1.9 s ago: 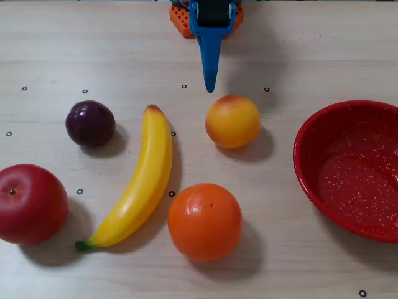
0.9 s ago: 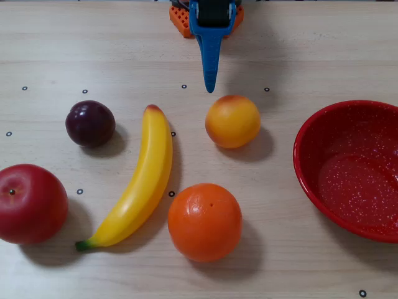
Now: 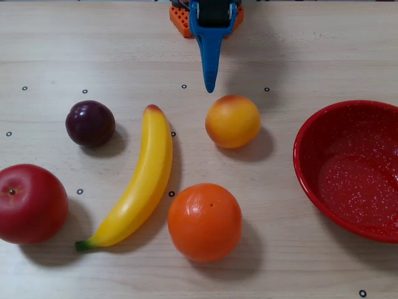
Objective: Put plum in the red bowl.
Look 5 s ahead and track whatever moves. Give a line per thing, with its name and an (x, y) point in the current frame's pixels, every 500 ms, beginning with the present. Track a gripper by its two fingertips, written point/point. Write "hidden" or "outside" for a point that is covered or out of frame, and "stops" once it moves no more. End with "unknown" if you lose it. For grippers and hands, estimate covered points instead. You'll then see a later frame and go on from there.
blue robot gripper: (210, 92)/(210, 89) (209, 89)/(209, 87) (203, 74)/(202, 72) (178, 62)/(178, 61) (132, 60)/(133, 58) (99, 70)/(105, 63) (76, 89)/(89, 72) (69, 122)/(91, 85) (69, 139)/(93, 94) (78, 145)/(98, 96) (76, 153)/(96, 104)

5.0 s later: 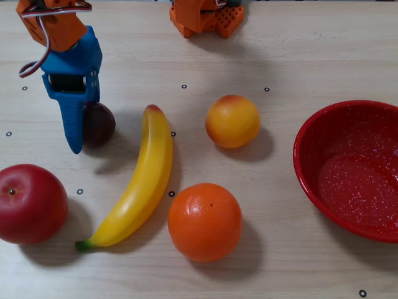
dark purple plum: (90, 124) (91, 126) (90, 128) (90, 127) (90, 126) (79, 121) (73, 116) (75, 123) (76, 126) stops
blue robot gripper: (76, 153)/(96, 104) (89, 162)/(103, 111) (85, 163)/(100, 112) (89, 163)/(103, 115) (93, 161)/(104, 116) (97, 155)/(105, 118) (100, 150)/(106, 118) (110, 149)/(107, 118) (106, 144)/(100, 107) (86, 131)/(81, 92) (72, 125)/(67, 87)

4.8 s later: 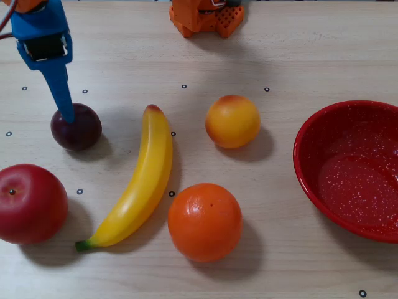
dark purple plum: (76, 126) (76, 126) (76, 126) (76, 126) (76, 126) (76, 127) (77, 127) (77, 127) (79, 124) (90, 109) (86, 93)
blue robot gripper: (70, 121)/(67, 84) (75, 130)/(67, 91) (79, 139)/(67, 98) (83, 148)/(67, 105) (89, 154)/(69, 111) (95, 159)/(72, 116) (96, 162)/(73, 119) (93, 162)/(72, 119) (94, 155)/(74, 116) (104, 139)/(85, 103) (96, 123)/(84, 86)

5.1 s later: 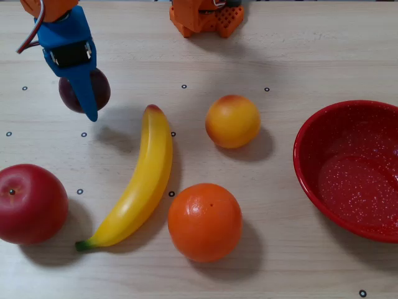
dark purple plum: (85, 89) (92, 85) (194, 50) (293, 24) (359, 68) (370, 123) (367, 145) (363, 166) (358, 163) stops
blue robot gripper: (94, 120)/(83, 83) (101, 121)/(93, 73) (211, 86)/(183, 47) (323, 54)/(272, 26) (386, 88)/(333, 69) (397, 140)/(345, 123) (397, 153)/(342, 142) (397, 150)/(340, 143) (388, 146)/(337, 135) (341, 125)/(322, 121) (286, 94)/(281, 93)

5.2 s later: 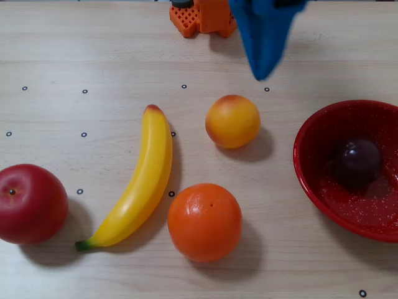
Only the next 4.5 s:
blue robot gripper: (262, 79)/(258, 78) (213, 28)/(211, 27) (204, 19)/(203, 18) (197, 22)/(196, 21) (197, 73)/(195, 71) (202, 92)/(201, 90) (202, 92)/(201, 90) (209, 92)/(208, 90) stops

